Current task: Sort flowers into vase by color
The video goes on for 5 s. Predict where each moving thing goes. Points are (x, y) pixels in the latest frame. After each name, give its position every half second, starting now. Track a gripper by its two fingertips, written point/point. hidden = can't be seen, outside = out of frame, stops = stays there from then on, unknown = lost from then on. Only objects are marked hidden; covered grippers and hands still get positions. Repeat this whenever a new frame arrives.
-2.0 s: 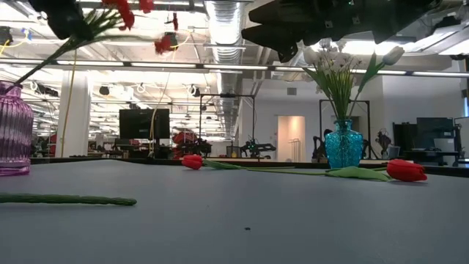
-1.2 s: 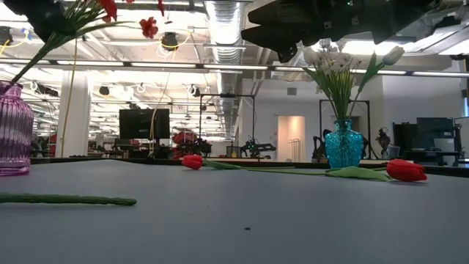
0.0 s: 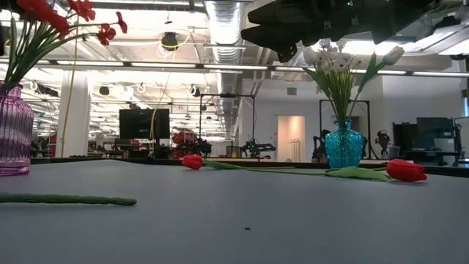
red tulip: (362, 172) (362, 172) (362, 172) (362, 172) (362, 172) (362, 172) (362, 172) (369, 167) (306, 88) (290, 7) hidden
robot's left gripper: outside outside outside outside outside (126, 9)/(128, 5) (124, 15)/(127, 11) (121, 16)/(124, 11) (123, 13)/(126, 7) outside outside
robot's right gripper: (248, 19)/(241, 37) (248, 20)/(241, 37) (244, 36)/(240, 50) (279, 99)/(277, 103) (309, 127)/(312, 127) (316, 157)/(321, 157) (312, 177)/(316, 175) (320, 178)/(320, 178) (263, 67)/(263, 67) outside outside

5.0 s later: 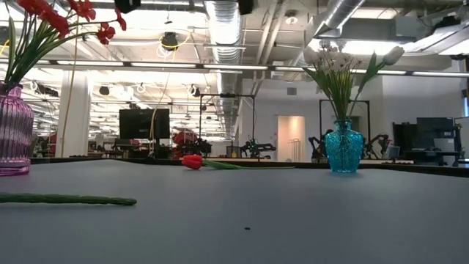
robot's right gripper: outside outside outside outside outside (193, 44)/(186, 35) (190, 18)/(182, 21) (187, 9)/(181, 13) (183, 2)/(177, 6) outside outside

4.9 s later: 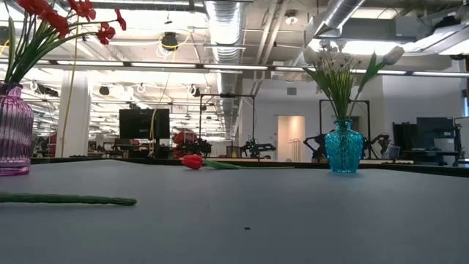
bunch of small red flowers: (45, 47) (45, 47) (45, 47) (45, 47) (45, 47) (45, 47) (45, 47) (45, 47) (43, 46) (38, 44) (35, 44)
red tulip: hidden hidden hidden hidden hidden hidden hidden (23, 23) (28, 23) (35, 23) (40, 26)

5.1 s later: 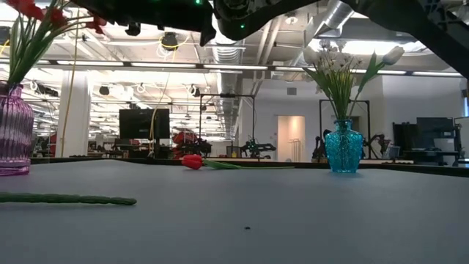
red tulip: (41, 26) (36, 30) (33, 33) (30, 35) stops
robot's right gripper: outside outside (35, 15)/(37, 16) (29, 13)/(37, 19) (101, 69)/(108, 76) (185, 110)/(185, 118) (208, 150)/(209, 152) (160, 136)/(158, 138) (58, 98)/(64, 104) (42, 158)/(57, 158) (44, 201)/(63, 197)

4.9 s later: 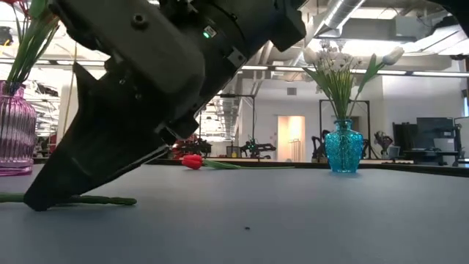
flower bunch with thick green stem: (64, 199) (62, 200) (60, 183) (64, 180) (64, 180) (61, 180) (59, 179) (60, 179) hidden hidden hidden
robot's right gripper: (44, 200)/(62, 196) (65, 194)/(66, 194) (190, 168)/(190, 168) (193, 122)/(193, 125) (126, 139)/(127, 140) (121, 174)/(121, 172) (131, 159)/(132, 159) (130, 194)/(131, 191) (160, 180)/(160, 180) (198, 50)/(197, 51) outside

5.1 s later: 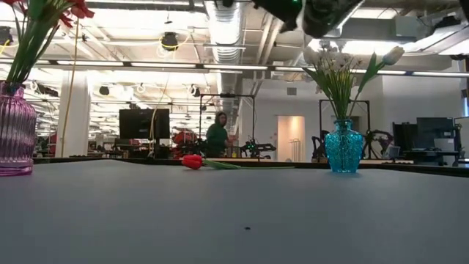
bunch of small red flowers: (34, 40) (34, 40) (34, 40) (34, 40) (34, 40) (34, 40) (34, 40) (34, 40) (34, 40) (34, 40) (20, 35)
red tulip: (31, 37) (31, 37) (31, 37) (31, 37) (31, 37) (31, 37) (31, 37) (31, 37) (31, 37) (31, 37) (16, 34)
flower bunch with thick green stem: hidden hidden (147, 15) (146, 16) (159, 9) hidden hidden hidden hidden hidden hidden
robot's left gripper: outside outside outside outside outside (76, 4)/(76, 4) outside outside (41, 16)/(41, 15) (38, 18)/(38, 18) (32, 25)/(32, 25)

